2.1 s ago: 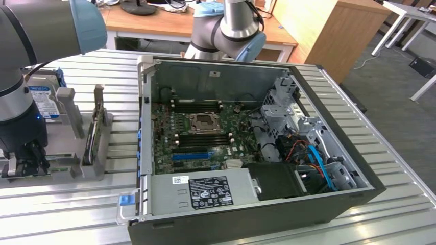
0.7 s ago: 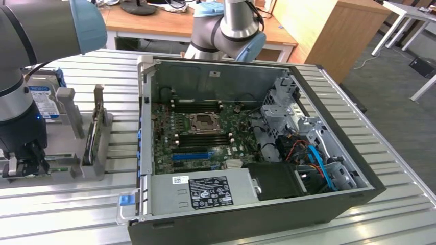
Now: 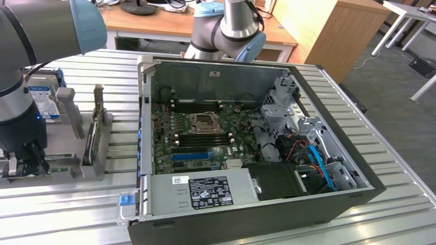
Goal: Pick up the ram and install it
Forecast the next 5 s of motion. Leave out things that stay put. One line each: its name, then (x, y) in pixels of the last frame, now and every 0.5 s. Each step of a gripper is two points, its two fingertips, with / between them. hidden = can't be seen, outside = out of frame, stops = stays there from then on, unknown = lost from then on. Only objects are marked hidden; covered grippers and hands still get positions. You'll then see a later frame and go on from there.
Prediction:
green RAM stick: (31, 174) (30, 174) (29, 172) (27, 168) (24, 164) (21, 160) (17, 155) (13, 149) (9, 143) (5, 137) (2, 130)
black robot gripper: (31, 174)/(32, 171) (30, 174)/(32, 171) (29, 172)/(30, 169) (26, 168)/(27, 165) (22, 163)/(24, 161) (18, 158)/(20, 156) (16, 153)/(18, 150) (15, 147)/(16, 144) (13, 141)/(15, 139) (12, 136)/(13, 133) (9, 130)/(11, 127)

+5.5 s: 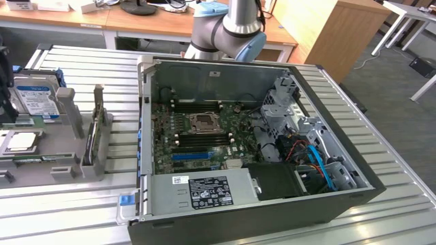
green RAM stick: (0, 123) (0, 117) (0, 112) (0, 107) (0, 103) stops
black robot gripper: (6, 123)/(7, 120) (3, 117)/(5, 114) (1, 111)/(2, 108) (0, 108)/(1, 105) outside outside outside outside outside (5, 99)/(6, 96) (10, 99)/(11, 96)

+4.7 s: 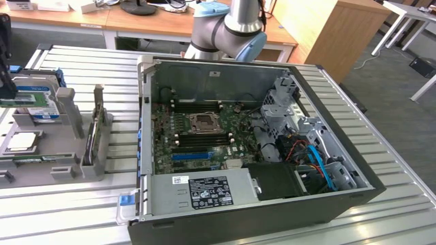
green RAM stick: (0, 100) (2, 100) (9, 100) (17, 100) (26, 100) (36, 100) (47, 100) (57, 100) (68, 100) (79, 100) (90, 101)
black robot gripper: (5, 99)/(6, 96) (13, 99)/(14, 96) (21, 99)/(22, 96) (30, 99)/(31, 96) (40, 99)/(42, 96) (51, 99)/(52, 96) (62, 99)/(63, 96) (73, 99)/(74, 97) (84, 99)/(85, 97) (96, 99)/(96, 97) (107, 99)/(107, 97)

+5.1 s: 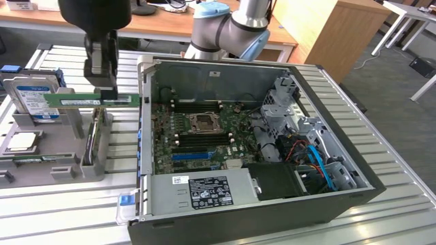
green RAM stick: (92, 101) (104, 101) (116, 101) (127, 101) (137, 101) (148, 101) (157, 101) (165, 101) (172, 101) (179, 101) (185, 101)
black robot gripper: (109, 99)/(110, 97) (121, 100)/(122, 97) (133, 100)/(134, 97) (143, 100)/(144, 97) (154, 100)/(154, 97) (164, 100)/(164, 97) (173, 100)/(173, 97) (181, 100)/(181, 97) (189, 100)/(189, 98) (196, 101)/(196, 98) (202, 101)/(202, 98)

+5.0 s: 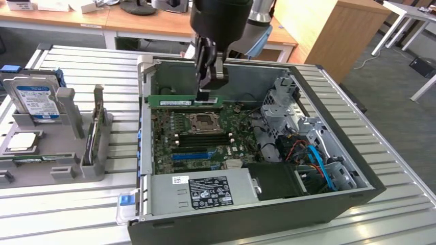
green RAM stick: (185, 101) (191, 102) (196, 102) (200, 102) (204, 102) (207, 102) (211, 102) (215, 101) stops
black robot gripper: (202, 101)/(202, 98) (207, 101)/(207, 98) (212, 101)/(212, 98) (216, 101)/(216, 98) (220, 101)/(219, 98) (223, 101)/(223, 98) (227, 101)/(226, 98) (230, 101)/(230, 98) stops

